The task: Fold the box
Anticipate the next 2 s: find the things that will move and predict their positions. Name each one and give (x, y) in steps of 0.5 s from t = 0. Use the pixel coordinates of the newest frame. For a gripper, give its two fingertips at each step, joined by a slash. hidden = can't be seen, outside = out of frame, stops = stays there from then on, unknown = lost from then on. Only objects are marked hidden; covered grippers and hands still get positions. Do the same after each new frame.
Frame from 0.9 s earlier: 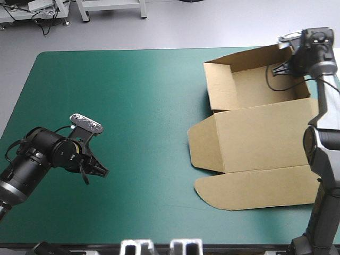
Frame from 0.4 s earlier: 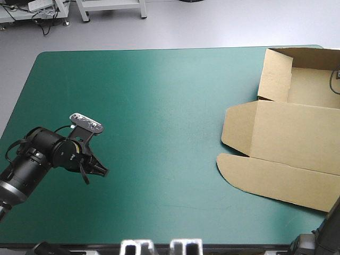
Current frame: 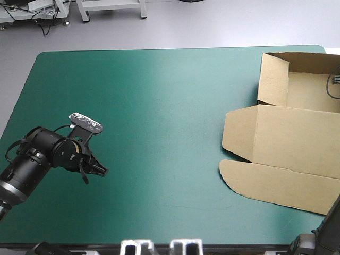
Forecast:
left gripper: (107, 170)/(105, 176) (108, 169)/(105, 175) (108, 169)/(105, 174) (112, 165)/(109, 171) (114, 164)/(111, 170)
right gripper: (333, 83)/(333, 78) (334, 62)/(335, 57) (333, 41)/(334, 35) (250, 49)/(249, 43) (238, 108)/(235, 102)

